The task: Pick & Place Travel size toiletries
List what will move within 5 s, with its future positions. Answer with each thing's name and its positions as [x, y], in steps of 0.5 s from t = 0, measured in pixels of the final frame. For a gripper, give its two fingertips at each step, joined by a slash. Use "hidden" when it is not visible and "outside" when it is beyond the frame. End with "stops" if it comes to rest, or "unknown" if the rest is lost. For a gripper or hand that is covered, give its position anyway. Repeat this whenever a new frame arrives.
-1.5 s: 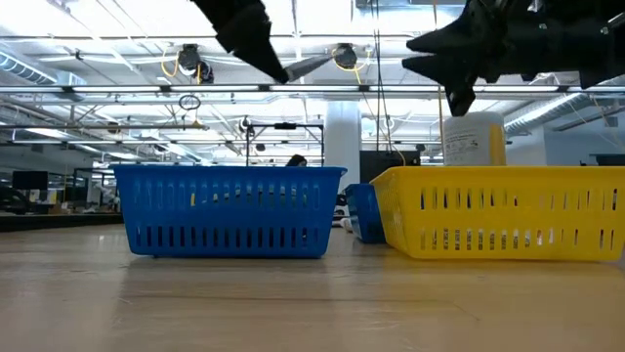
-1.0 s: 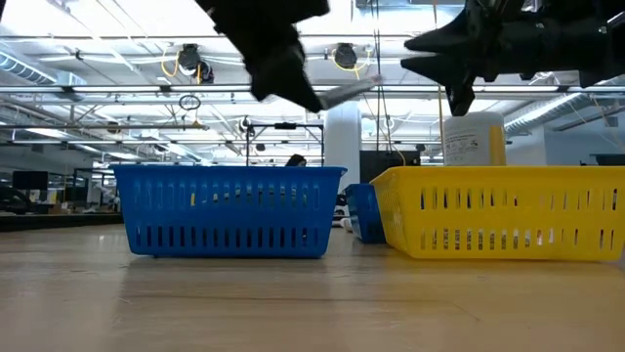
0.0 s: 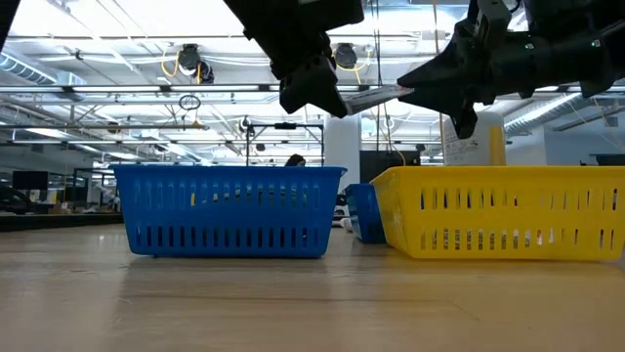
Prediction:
white toothpaste tube: [373, 99] [373, 99] [373, 100] [381, 100] [391, 100] [441, 91] [479, 100] [505, 182] [524, 232] [535, 237] [537, 238]
yellow plastic basket: [504, 212] [504, 212] [504, 212] [504, 212] [504, 212] [504, 212] [504, 212] [505, 212] [510, 212] [516, 212] [518, 212]
robot's left gripper: [342, 108]/[343, 110] [342, 107]/[344, 110] [342, 106]/[344, 112] [342, 103]/[345, 109] [334, 97]/[343, 115] [322, 103]/[331, 122] [324, 102]/[335, 120] [326, 100]/[339, 117] [334, 96]/[351, 109] stops
robot's right gripper: [402, 86]/[402, 97] [402, 91]/[402, 92] [402, 94]/[402, 94] [405, 91]/[405, 91] [411, 93]/[411, 93] [475, 72]/[475, 72] [529, 97]/[529, 97] [538, 98]/[538, 99] [518, 102]/[504, 116] [442, 98]/[436, 109] [412, 125]/[414, 128]

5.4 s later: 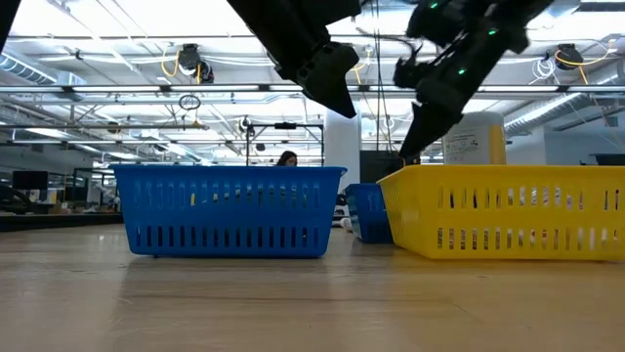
plastic-wrapped black disc: hidden hidden hidden hidden hidden hidden hidden hidden [396, 120] [405, 98] [403, 82]
robot's left gripper: [336, 100]/[352, 112] [337, 100]/[353, 112] [337, 100]/[353, 111] [337, 100]/[353, 112] [340, 102]/[356, 113] [340, 102]/[356, 113] [340, 102]/[356, 113] [338, 105]/[356, 114] [349, 107]/[372, 107] [364, 94]/[389, 88] [392, 77]/[415, 60]
robot's right gripper: [403, 151]/[405, 151] [408, 191]/[410, 190] [403, 196]/[407, 192] [396, 208]/[401, 204] [402, 215]/[407, 212] [408, 226]/[411, 225] [406, 212]/[406, 212] [395, 167]/[395, 167] [396, 94]/[396, 94] [404, 73]/[404, 73] [402, 52]/[402, 52]

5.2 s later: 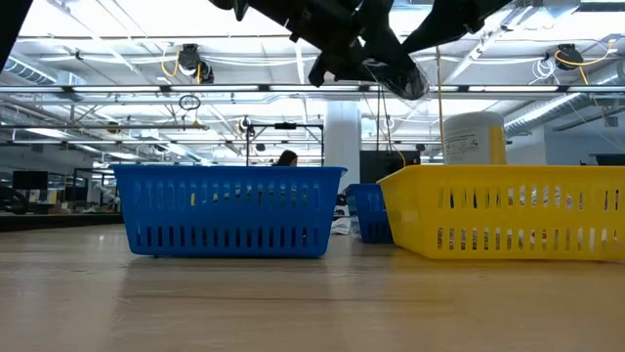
plastic-wrapped black disc: [400, 76] [385, 85] [329, 105] [281, 125] [254, 147] [250, 162] [257, 162] hidden hidden hidden hidden
robot's left gripper: [395, 76]/[411, 64] [400, 75]/[401, 74] [359, 117]/[360, 117] [277, 118]/[277, 118] [256, 152]/[256, 151] [253, 166]/[252, 165] [262, 165]/[261, 163] [264, 166]/[262, 167] [247, 171]/[253, 176] [223, 194]/[229, 198] [213, 214]/[214, 221]
robot's right gripper: [402, 51]/[402, 51] [403, 51]/[403, 51] [409, 56]/[408, 57] [418, 68]/[417, 69] stops

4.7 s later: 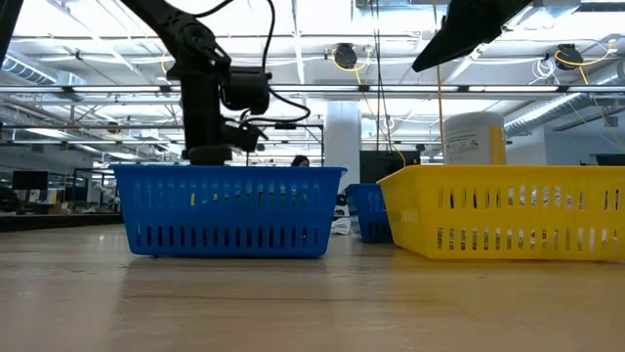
robot's left gripper: [209, 206]/[212, 211] [213, 215]/[213, 221] [213, 217]/[213, 217] [228, 202]/[228, 202] [234, 194]/[234, 195] [236, 198]/[238, 201] [234, 211]/[236, 215] [231, 221]/[232, 227] [227, 225]/[227, 225] [232, 204]/[232, 204] [260, 138]/[260, 138]
robot's right gripper: [417, 66]/[416, 68] [416, 65]/[415, 67] [416, 65]/[415, 67] [416, 65]/[415, 67] [416, 65]/[415, 67] [416, 65]/[415, 67] [415, 66]/[415, 68] [409, 79]/[408, 80] [409, 79]/[408, 80] [409, 79]/[408, 81] [405, 73]/[405, 75]

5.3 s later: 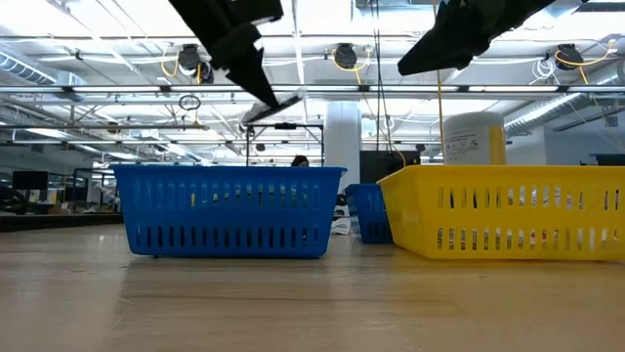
plastic-wrapped black disc: [272, 108] [275, 120] [278, 133] hidden hidden hidden hidden hidden hidden hidden hidden
robot's left gripper: [277, 105]/[277, 105] [290, 70]/[290, 70] [282, 130]/[282, 130] [282, 187]/[282, 187] [295, 180]/[296, 187] [295, 154]/[299, 162] [307, 117]/[319, 119] [309, 133]/[321, 132] [306, 162]/[319, 158] stops
robot's right gripper: [402, 68]/[402, 71] [389, 47]/[389, 55] [389, 60]/[390, 67] [389, 60]/[390, 67] [390, 61]/[390, 68] [390, 62]/[390, 68] [390, 61]/[390, 68] [391, 60]/[391, 67] [390, 61]/[390, 67] [373, 110]/[376, 113] [356, 128]/[359, 128]

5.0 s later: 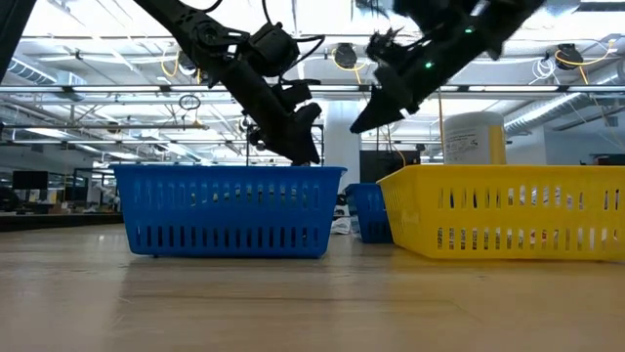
robot's left gripper: [307, 162]/[319, 161] [299, 171]/[311, 172] [252, 137]/[267, 140] [249, 112]/[263, 112] [250, 112]/[264, 112] [250, 112]/[264, 112] [249, 112]/[263, 113] [248, 113]/[261, 114] [249, 114]/[262, 114] [251, 112]/[265, 110] [258, 103]/[272, 99]
robot's right gripper: [356, 128]/[359, 128] [362, 179]/[363, 175] [362, 192]/[363, 188] [364, 201]/[365, 196] [370, 209]/[371, 205] [354, 219]/[356, 215] [353, 216]/[353, 216] [334, 156]/[334, 156] [327, 122]/[327, 122] [325, 107]/[325, 107] [326, 130]/[326, 130]

